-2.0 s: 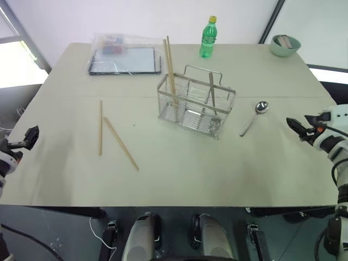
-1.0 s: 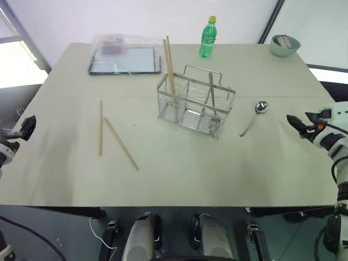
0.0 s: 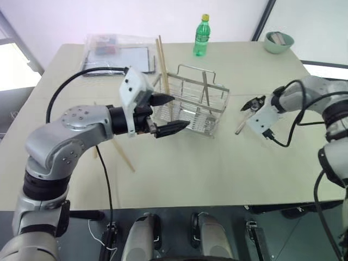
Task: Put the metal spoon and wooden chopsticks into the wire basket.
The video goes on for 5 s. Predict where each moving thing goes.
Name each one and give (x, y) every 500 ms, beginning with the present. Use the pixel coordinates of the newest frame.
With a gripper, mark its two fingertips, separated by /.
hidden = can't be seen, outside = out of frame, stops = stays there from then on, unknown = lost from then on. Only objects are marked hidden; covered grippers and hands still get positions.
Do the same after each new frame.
metal spoon: (249, 115) (249, 115) (249, 115) (249, 115) (249, 117) (256, 114) (285, 57) (239, 52) (210, 102) (217, 113) (218, 115)
left gripper: (175, 98)/(190, 122) (179, 105)/(192, 131) (177, 95)/(192, 122) (176, 86)/(192, 113) (172, 78)/(190, 105) (165, 71)/(184, 97) (163, 66)/(180, 90) (170, 65)/(186, 90) (168, 66)/(185, 91) (112, 58)/(133, 67) (99, 99)/(106, 104)
right gripper: (240, 110)/(252, 105) (238, 111)/(253, 111) (241, 112)/(252, 114) (243, 113)/(252, 116) (247, 116)/(251, 119) (255, 113)/(259, 114) (282, 64)/(284, 61) (233, 61)/(236, 58) (212, 92)/(219, 85) (260, 49)/(271, 36) (258, 93)/(258, 77)

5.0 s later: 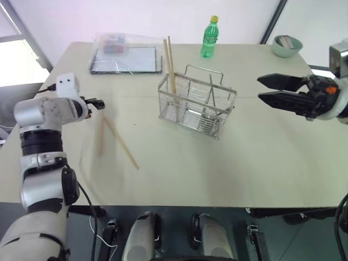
metal spoon: (218, 115) (218, 115) (219, 115) (220, 115) (219, 115) (219, 115) (220, 115) (220, 115) (220, 115) (223, 116) (226, 116)
wooden chopstick: (101, 128) (101, 127) (102, 92) (105, 41) (164, 45) (176, 59) (186, 67) (188, 69) (188, 69) (190, 69) (194, 70)
wooden chopstick: (121, 144) (121, 144) (122, 143) (123, 143) hidden (123, 143) (123, 143) (123, 143) (123, 143) (114, 111) (101, 64)
left gripper: (98, 102)/(104, 106) (98, 107)/(104, 109) (97, 68)/(100, 68) (93, 5)/(96, 6) (165, 4)/(167, 5) (175, 38)/(182, 39) (135, 6)/(159, 7) (117, 79)/(130, 83) (111, 120)/(121, 118) (104, 96)/(108, 95) (92, 48)/(95, 48)
right gripper: (258, 96)/(257, 79) (263, 100)/(263, 83) (264, 103)/(266, 87) (261, 112)/(264, 97) (265, 111)/(269, 96) (270, 101)/(275, 88) (261, 95)/(266, 84) (257, 97)/(262, 86) (254, 105)/(259, 93) (254, 108)/(259, 95) (256, 111)/(261, 97)

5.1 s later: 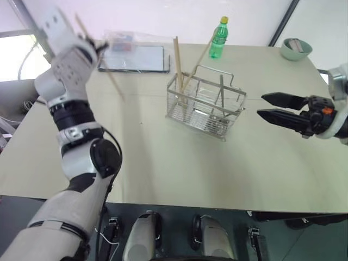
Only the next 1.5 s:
wooden chopstick: (99, 57) (167, 28) (184, 50) (186, 70)
left gripper: (90, 42)/(94, 41) (160, 5)/(163, 5) (180, 23)/(188, 26) (160, 10)/(185, 20)
right gripper: (257, 111)/(261, 97) (258, 108)/(263, 93) (261, 107)/(268, 92) (258, 104)/(265, 90)

